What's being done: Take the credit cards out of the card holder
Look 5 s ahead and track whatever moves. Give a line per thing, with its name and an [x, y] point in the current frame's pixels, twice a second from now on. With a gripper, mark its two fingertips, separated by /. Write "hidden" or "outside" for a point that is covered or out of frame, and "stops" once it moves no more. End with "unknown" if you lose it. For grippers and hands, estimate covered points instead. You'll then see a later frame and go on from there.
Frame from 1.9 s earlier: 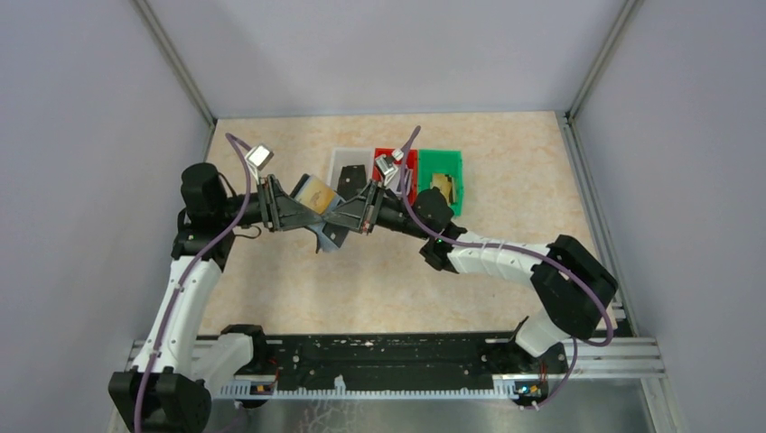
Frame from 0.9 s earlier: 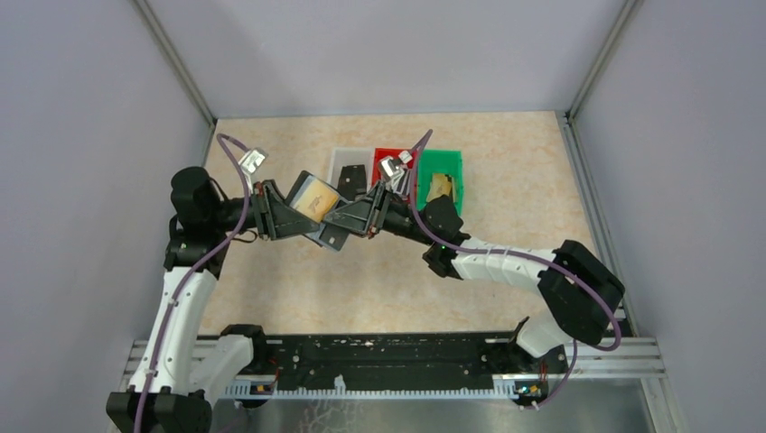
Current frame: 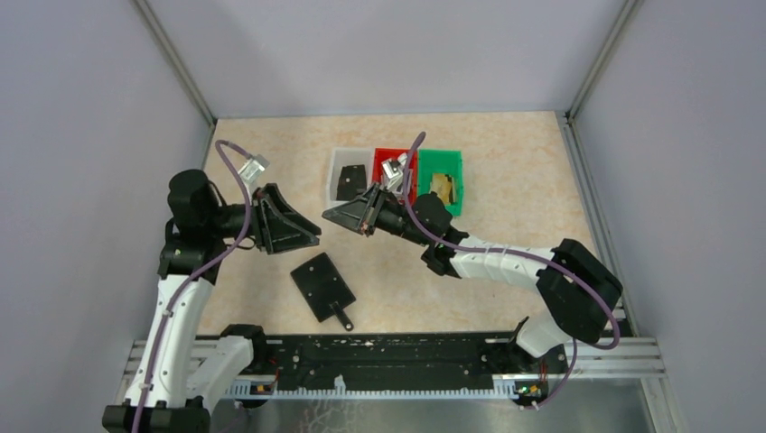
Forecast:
black card holder: [323, 288] [323, 288] [323, 288] [329, 284] [338, 282] [340, 278] [332, 281] [331, 279] [326, 278] [321, 275] [319, 274]
robot's left gripper: [320, 230]/[319, 239] [307, 236]/[311, 263] [309, 282]/[301, 306] [314, 275]/[310, 287] [326, 276]/[323, 292] [328, 282]/[328, 282] [322, 272]/[322, 272] [320, 260]/[320, 260] stops
robot's right gripper: [323, 214]/[323, 214] [344, 250]/[361, 247] [347, 283]/[365, 281] [332, 272]/[349, 271] [328, 266]/[343, 266] [329, 264]/[343, 264] [343, 236]/[363, 218] [348, 290]/[365, 256] [315, 286]/[337, 253] [306, 288]/[331, 257] [312, 282]/[331, 263]

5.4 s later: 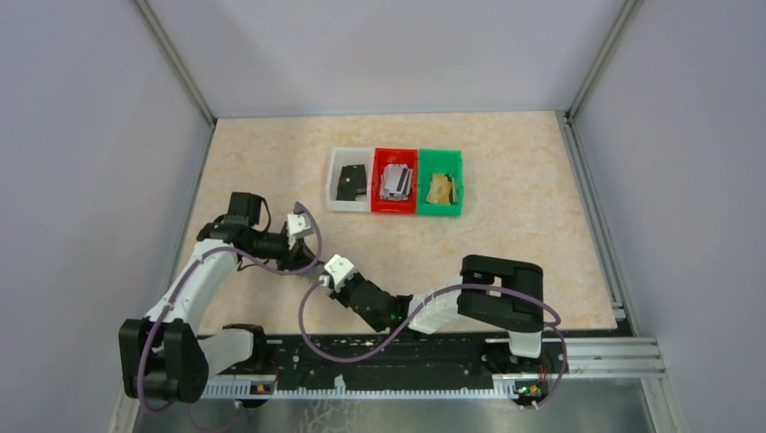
black card holder: [318, 273] [320, 271] [332, 269] [336, 269] [335, 265] [334, 261] [333, 256] [332, 248] stops
robot's left gripper: [319, 262]/[319, 262] [318, 244]/[324, 275] [319, 240]/[328, 273] [323, 245]/[325, 273] [325, 252]/[322, 266] [324, 254]/[320, 266] [322, 252]/[320, 256] [322, 245]/[321, 248] [323, 243]/[321, 246] stops
robot's right gripper: [330, 273]/[332, 270] [339, 272]/[341, 269] [335, 266]/[337, 263] [354, 266]/[355, 263] [349, 273]/[350, 270] [352, 264]/[353, 260] [353, 260]/[354, 257] [364, 236]/[378, 215] [330, 234]/[336, 209] [318, 234]/[318, 233] [328, 234]/[328, 233]

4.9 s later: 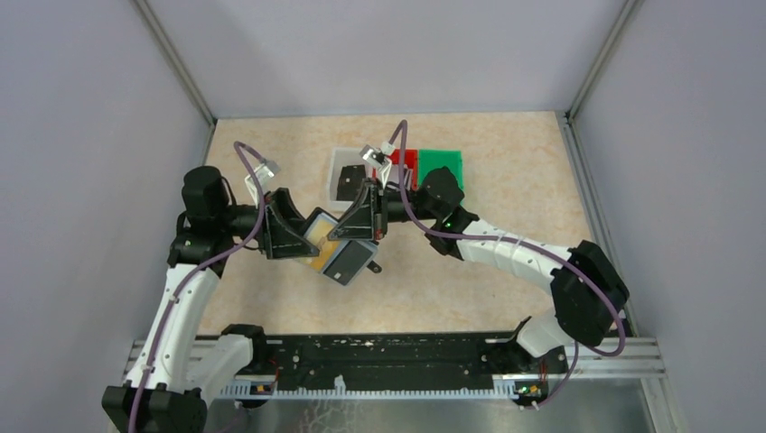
black card holder: [337, 246] [335, 239] [333, 230] [330, 226] [329, 224] [325, 220] [323, 220] [322, 221] [320, 218] stops
robot's left gripper: [325, 240]/[319, 250] [324, 232]/[323, 234] [325, 223]/[325, 224] [325, 222]/[325, 223] [324, 221]/[324, 221] [321, 214]/[322, 215] [320, 211]/[321, 212] [320, 212]/[321, 213] [323, 219]/[325, 220] [323, 215]/[322, 216] [320, 212]/[320, 212]
robot's right gripper: [327, 234]/[327, 233] [329, 230]/[328, 223] [357, 204]/[361, 188] [341, 237]/[343, 230] [334, 236]/[335, 231] [326, 232]/[326, 230] [323, 228]/[323, 227] [321, 229]/[321, 229] [321, 220]/[321, 220] stops

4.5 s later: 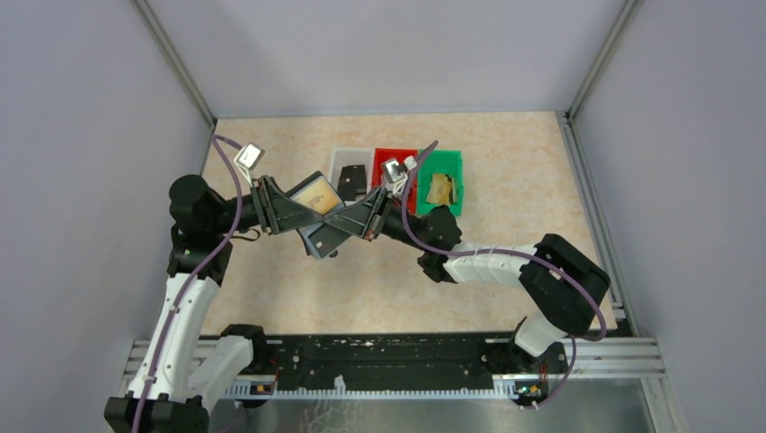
robot's right gripper: [322, 216]/[322, 216] [323, 218]/[322, 218] [323, 219]/[320, 219] [320, 221]/[319, 222] [320, 217]/[320, 218] [321, 214]/[320, 215] [324, 211]/[322, 212] [333, 203]/[331, 204] stops

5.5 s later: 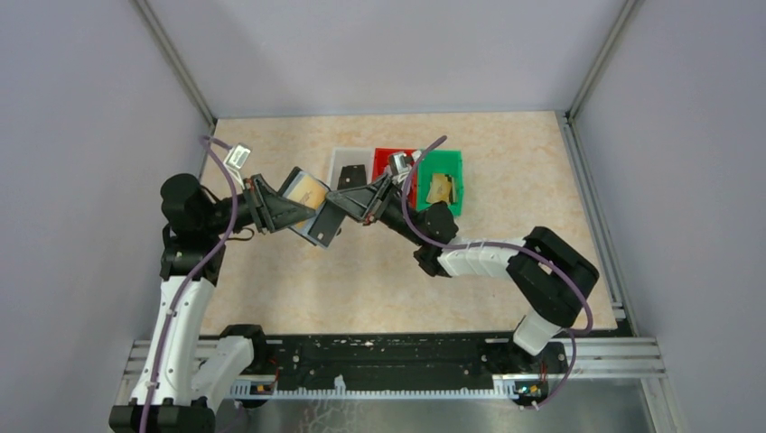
black card holder: [311, 208] [311, 212] [311, 210] [310, 208] [308, 207] [304, 209] [300, 216] [298, 219] [299, 219] stops
robot's left gripper: [316, 211]/[316, 212] [319, 222]/[319, 225] [318, 223]/[318, 223] [317, 219]/[317, 220] [315, 218]/[315, 219] [316, 223]/[316, 227] stops
robot's right gripper: [325, 194]/[324, 195] [319, 191]/[319, 191] [331, 200]/[331, 201] [325, 202]/[323, 202] [316, 198]/[316, 199] [313, 204]/[313, 204] [324, 210]/[324, 210] [323, 207]/[322, 207] [321, 197]/[321, 196] [312, 193]/[313, 193] [313, 196]/[313, 196]

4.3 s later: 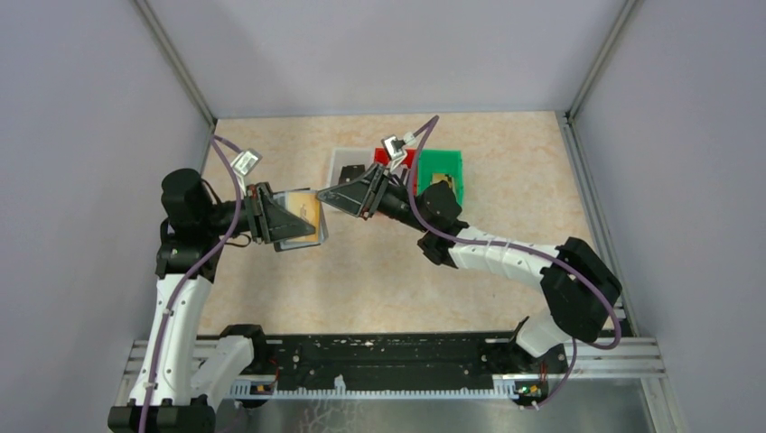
robot's right gripper: [316, 195]/[317, 194] [311, 194]/[312, 194] [314, 196]/[314, 196] [323, 203]/[322, 203] [328, 214]/[327, 213] [320, 214]/[318, 213] [313, 210]/[313, 210] [322, 213]/[322, 213] [333, 213]/[333, 213] [328, 213]/[327, 212] [322, 215]/[321, 214]

